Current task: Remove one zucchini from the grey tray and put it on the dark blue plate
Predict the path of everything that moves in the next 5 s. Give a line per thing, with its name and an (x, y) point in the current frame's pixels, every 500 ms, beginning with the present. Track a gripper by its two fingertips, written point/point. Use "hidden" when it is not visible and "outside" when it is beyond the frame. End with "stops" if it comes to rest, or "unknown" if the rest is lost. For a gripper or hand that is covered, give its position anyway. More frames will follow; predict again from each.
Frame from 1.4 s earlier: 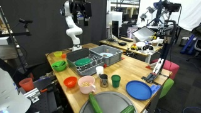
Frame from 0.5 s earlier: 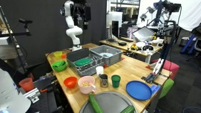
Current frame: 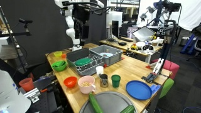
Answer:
gripper: (83, 45)/(77, 39) (82, 47)/(77, 41) (85, 50)/(80, 43) (98, 66)/(96, 56) (99, 74)/(100, 63) (100, 74)/(103, 64) (103, 88)/(112, 77) (104, 97)/(114, 87) (105, 97)/(114, 87) (110, 103)/(121, 94) (113, 112)/(126, 104)

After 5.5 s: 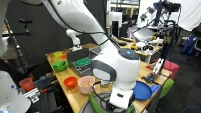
gripper: outside/(127, 106) (114, 110)/(130, 107) (114, 110)/(130, 107) (115, 111)/(131, 111) outside outside outside outside outside outside (125, 112)/outside

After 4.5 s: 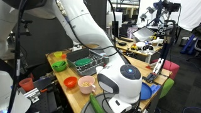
dark green zucchini: hidden hidden hidden (139, 95) (139, 89) (138, 87) (138, 90) (139, 92) (141, 91) (143, 91) (143, 92)
gripper: outside outside (132, 100)/(140, 100) (135, 88)/(142, 86) (134, 83)/(140, 80) (133, 84)/(138, 81) (131, 88)/(135, 85) (134, 89)/(138, 87) (135, 90)/(140, 88) (137, 90)/(141, 87) (136, 90)/(144, 86)

